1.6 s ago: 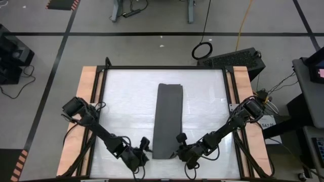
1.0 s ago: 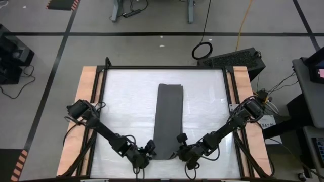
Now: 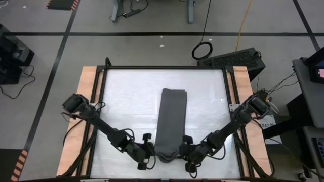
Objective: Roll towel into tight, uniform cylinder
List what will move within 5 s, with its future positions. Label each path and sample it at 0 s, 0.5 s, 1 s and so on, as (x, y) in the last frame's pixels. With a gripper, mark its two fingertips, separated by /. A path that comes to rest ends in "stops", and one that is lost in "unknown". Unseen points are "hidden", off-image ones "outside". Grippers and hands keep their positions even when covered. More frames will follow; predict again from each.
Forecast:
robot's left gripper: (157, 155)/(157, 155) (159, 155)/(159, 155) (160, 148)/(160, 149) (161, 149)/(161, 149) (161, 149)/(161, 149) (161, 149)/(161, 149) (161, 149)/(161, 149) (160, 151)/(160, 151) (159, 153)/(159, 154) (158, 152)/(159, 155) (149, 155)/(149, 159)
robot's right gripper: (177, 158)/(177, 157) (179, 159)/(179, 158) (180, 160)/(181, 157) (181, 162)/(182, 152) (184, 165)/(185, 153) (183, 167)/(182, 159) (183, 162)/(183, 155) (181, 162)/(181, 162) (179, 164)/(179, 163) (179, 163)/(179, 162) (178, 160)/(178, 160)

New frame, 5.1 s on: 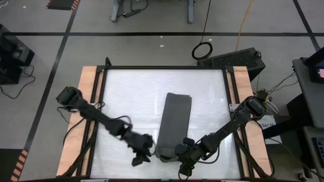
robot's left gripper: (150, 157)/(150, 162) (161, 157)/(160, 164) (163, 159)/(161, 165) (164, 157)/(162, 163) (166, 154)/(166, 154) (168, 148)/(168, 148) stops
robot's right gripper: (179, 160)/(179, 160) (178, 159)/(178, 159) (178, 158)/(178, 158) (178, 158)/(178, 158) (180, 159)/(180, 159) (186, 157)/(187, 152) (182, 161)/(183, 152) (183, 165)/(183, 154) (180, 167)/(180, 155) (178, 161)/(180, 148) (177, 163)/(179, 150)

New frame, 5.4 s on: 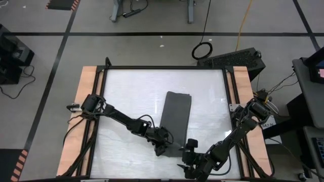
robot's left gripper: (166, 147)/(166, 147) (166, 147)/(166, 148) (166, 147)/(166, 148) (166, 147)/(166, 147) (166, 145)/(167, 148) (166, 145)/(167, 148) (166, 146)/(166, 149) (162, 141)/(163, 145) (158, 145)/(156, 154) (164, 149)/(162, 158) (160, 146)/(158, 155)
robot's right gripper: (177, 164)/(179, 151) (176, 161)/(178, 148) (176, 157)/(179, 145) (176, 162)/(177, 149) (176, 161)/(178, 148) (177, 164)/(177, 152) (177, 160)/(178, 149) stops

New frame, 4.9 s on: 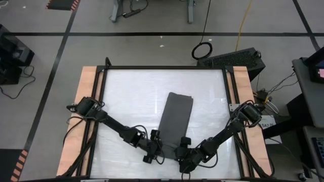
dark gray towel: (174, 127) (173, 127) (174, 126) (174, 126) (170, 125) (166, 127) (163, 130) (159, 132) (156, 131) (154, 133) (152, 136)
robot's left gripper: (161, 146)/(159, 154) (158, 145)/(158, 151) (157, 155)/(154, 165) (161, 142)/(159, 152) (159, 146)/(158, 150) (157, 151)/(157, 152) (158, 153)/(158, 153) (154, 158)/(154, 159) (148, 158)/(148, 159) (146, 159)/(146, 160) (143, 163)/(144, 163)
robot's right gripper: (176, 160)/(176, 152) (176, 157)/(176, 155) (175, 156)/(175, 155) (175, 156)/(175, 156) (177, 156)/(178, 153) (178, 164)/(177, 151) (174, 159)/(174, 149) (175, 156)/(175, 156) (169, 157)/(169, 156) (169, 158)/(168, 155) (169, 170)/(168, 159)

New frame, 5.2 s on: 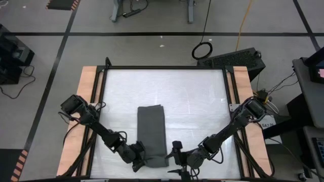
robot's left gripper: (144, 164)/(144, 165) (144, 166)/(145, 166) (144, 165)/(144, 166) (135, 160)/(138, 165) (136, 157)/(139, 164) (131, 160)/(134, 166) (137, 160)/(134, 169) (138, 159)/(133, 167) (142, 158)/(139, 166) (136, 162)/(136, 163) (139, 160)/(138, 163)
robot's right gripper: (168, 172)/(165, 159) (167, 170)/(165, 157) (161, 159)/(161, 156) (159, 155)/(159, 154) stops

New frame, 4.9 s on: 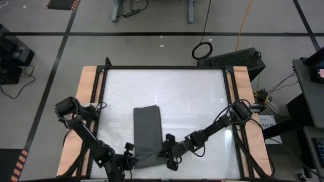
robot's left gripper: (137, 161)/(136, 164) (133, 160)/(133, 161) (133, 152)/(133, 153) (132, 155)/(132, 156) (131, 156)/(131, 156) (132, 155)/(132, 156) (132, 157)/(132, 157) (134, 166)/(134, 167) (133, 165)/(133, 165) (134, 163)/(134, 164) (135, 161)/(135, 161)
robot's right gripper: (158, 155)/(158, 154) (158, 157)/(158, 156) (157, 156)/(157, 152) (163, 160)/(164, 151) (163, 154)/(163, 151) (161, 156)/(160, 151) (157, 158)/(156, 155) (158, 165)/(158, 165) (159, 163)/(159, 163) (161, 161)/(161, 158) (169, 153)/(169, 146)

